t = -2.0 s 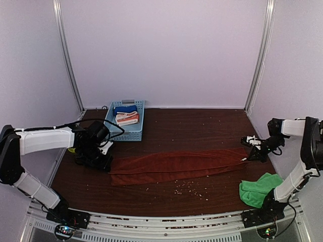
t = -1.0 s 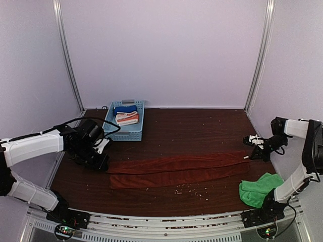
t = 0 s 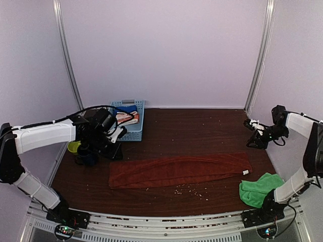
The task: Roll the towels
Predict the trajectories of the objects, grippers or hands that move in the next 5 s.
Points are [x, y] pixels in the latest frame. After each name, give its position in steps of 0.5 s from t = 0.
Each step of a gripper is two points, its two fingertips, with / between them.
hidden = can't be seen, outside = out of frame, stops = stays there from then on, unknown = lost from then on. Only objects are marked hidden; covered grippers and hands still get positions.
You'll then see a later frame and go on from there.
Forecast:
dark red towel: [176, 170] [176, 170] [176, 170] [177, 169] [179, 161] [179, 156] stops
robot's left gripper: [120, 158]/[123, 158] [132, 166]/[138, 170] [116, 155]/[118, 155] [119, 165]/[119, 165] [122, 152]/[122, 152] [118, 136]/[123, 138] [111, 163]/[118, 166] [110, 164]/[117, 167] [112, 168]/[116, 169] [114, 170]/[116, 170] [114, 163]/[114, 163]
robot's right gripper: [247, 146]/[249, 142] [241, 154]/[244, 151] [242, 153]/[245, 150] [241, 155]/[244, 154] [240, 149]/[243, 147] [243, 136]/[247, 133] [249, 165]/[251, 161] [247, 163]/[249, 158] [248, 156]/[248, 156] stops

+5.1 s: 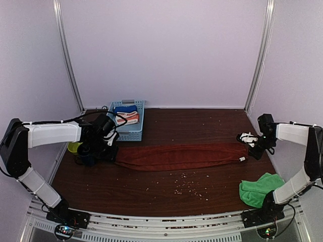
robot's left gripper: [114, 160]/[114, 160] [110, 164]/[111, 164] [112, 162]/[112, 162] [112, 162]/[112, 162] [111, 160]/[111, 160] [112, 160]/[112, 160] [112, 160]/[112, 160] [111, 162]/[111, 162] [111, 168]/[112, 168] [114, 151]/[118, 152] [122, 154]/[122, 155]
robot's right gripper: [249, 154]/[249, 154] [251, 155]/[251, 154] [246, 161]/[248, 158] [245, 158]/[245, 158] [247, 157]/[248, 154] [242, 160]/[243, 156] [242, 158]/[242, 158] [252, 151]/[252, 150] [250, 158]/[251, 157] [246, 146]/[248, 142] [241, 144]/[243, 142]

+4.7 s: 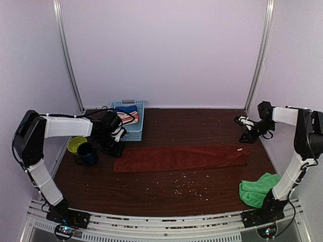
robot's left gripper: [120, 155]/[121, 155] [121, 157]/[121, 157] [120, 161]/[120, 161] [120, 160]/[120, 160] [122, 161]/[122, 161] [119, 160]/[120, 160] [122, 141]/[125, 143] [137, 155]/[137, 155] [129, 167]/[129, 167] [128, 168]/[128, 168] [130, 158]/[132, 158]
robot's right gripper: [240, 141]/[241, 139] [242, 146]/[244, 143] [242, 154]/[245, 151] [249, 158]/[250, 155] [238, 147]/[240, 145] [239, 144]/[244, 140] [247, 132]/[255, 129] [235, 153]/[238, 151] [243, 163]/[246, 160] [249, 156]/[253, 153] [246, 147]/[252, 144]

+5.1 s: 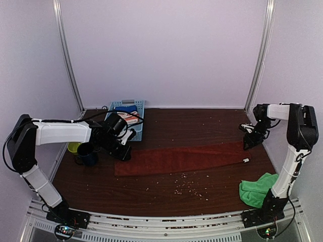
dark red towel: [181, 159] [181, 159] [186, 158] [191, 156] [187, 157] [182, 158] [177, 158] [173, 159] [169, 160] [166, 161] [166, 161]
robot's left gripper: [129, 158]/[130, 158] [123, 157]/[124, 157] [120, 158]/[122, 158] [122, 168]/[123, 168] [127, 167]/[128, 167] [128, 166]/[129, 166] [130, 167]/[131, 167] [130, 167]/[131, 168] [131, 169]/[132, 169] stops
robot's right gripper: [244, 149]/[250, 147] [242, 152]/[247, 151] [251, 146]/[252, 146] [252, 134]/[253, 134] [232, 134]/[233, 134] [211, 142]/[211, 142] [185, 150]/[185, 149] [161, 154]/[161, 154] [147, 159]/[148, 159] [140, 167]/[140, 167] [137, 165]/[137, 165]

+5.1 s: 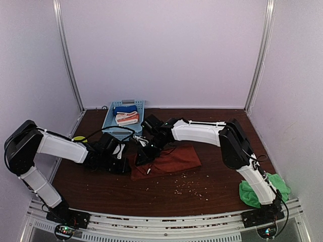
dark red towel: [166, 161] [165, 161] [165, 161] [165, 162] [165, 162] [165, 162] [168, 163] [175, 165] [178, 165] [183, 163] [185, 161]
robot's left gripper: [130, 171]/[131, 171] [125, 169]/[127, 169] [140, 143]/[141, 143] [133, 165]/[134, 165] [134, 159]/[135, 160] [141, 172]/[141, 172] [137, 172]/[138, 172] [148, 146]/[151, 148] [152, 147]/[152, 147] [169, 142]/[170, 142] [167, 130]/[171, 132]
robot's right gripper: [137, 165]/[137, 165] [134, 163]/[140, 161] [170, 144]/[173, 143] [185, 157]/[187, 156] [185, 157]/[187, 156] [183, 140]/[186, 138] [191, 149]/[193, 148] [211, 163]/[213, 160] [205, 135]/[217, 125] [217, 125]/[231, 117] [213, 143]/[223, 131]

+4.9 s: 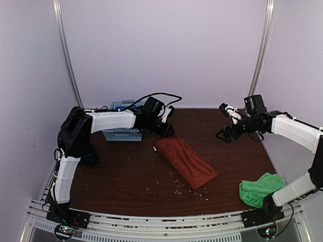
dark red towel: [185, 161] [185, 161] [184, 162] [182, 166] [182, 166] [183, 167] [184, 169] [184, 168] [184, 168] [184, 168] [180, 162]
robot's left gripper: [170, 132]/[174, 133] [153, 154]/[156, 155] [145, 149]/[149, 151] [153, 169]/[159, 180] [186, 167]/[190, 174] [198, 173]/[201, 179] [206, 175]/[210, 183] [189, 162]/[195, 177] [184, 189]/[184, 202] [185, 189]/[185, 199] [180, 188]/[180, 193]
robot's right gripper: [216, 136]/[227, 125] [213, 172]/[217, 160] [203, 193]/[202, 182] [202, 162]/[204, 156] [178, 142]/[181, 140] [178, 143]/[181, 142] [177, 138]/[181, 136] [199, 117]/[204, 115] [204, 135]/[208, 134] [178, 143]/[180, 141] [170, 139]/[173, 138]

